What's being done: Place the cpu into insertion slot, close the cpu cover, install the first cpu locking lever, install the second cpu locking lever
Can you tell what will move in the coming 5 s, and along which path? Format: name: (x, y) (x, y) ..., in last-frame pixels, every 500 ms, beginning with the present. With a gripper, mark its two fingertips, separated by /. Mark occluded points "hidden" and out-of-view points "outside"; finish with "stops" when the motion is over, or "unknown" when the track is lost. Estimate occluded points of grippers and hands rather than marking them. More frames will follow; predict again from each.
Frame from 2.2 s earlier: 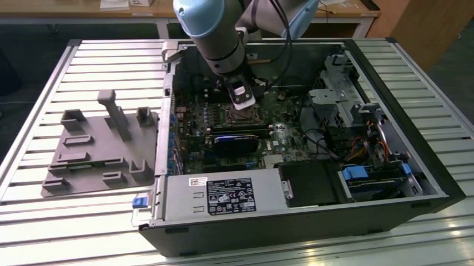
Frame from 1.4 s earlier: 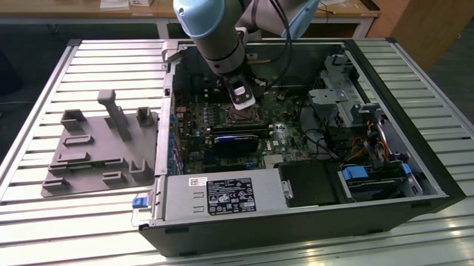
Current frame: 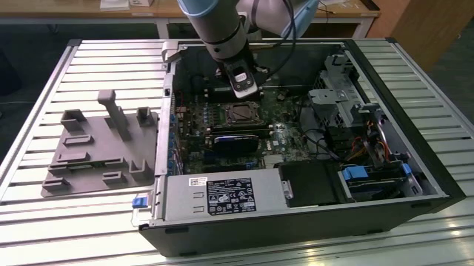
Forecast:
gripper: (250, 95)/(250, 95) (250, 94)/(250, 94) (250, 95)/(250, 95) (248, 97)/(248, 97) (245, 101)/(245, 101) (244, 104)/(244, 104) (244, 107)/(244, 107) (244, 110)/(244, 110) stops

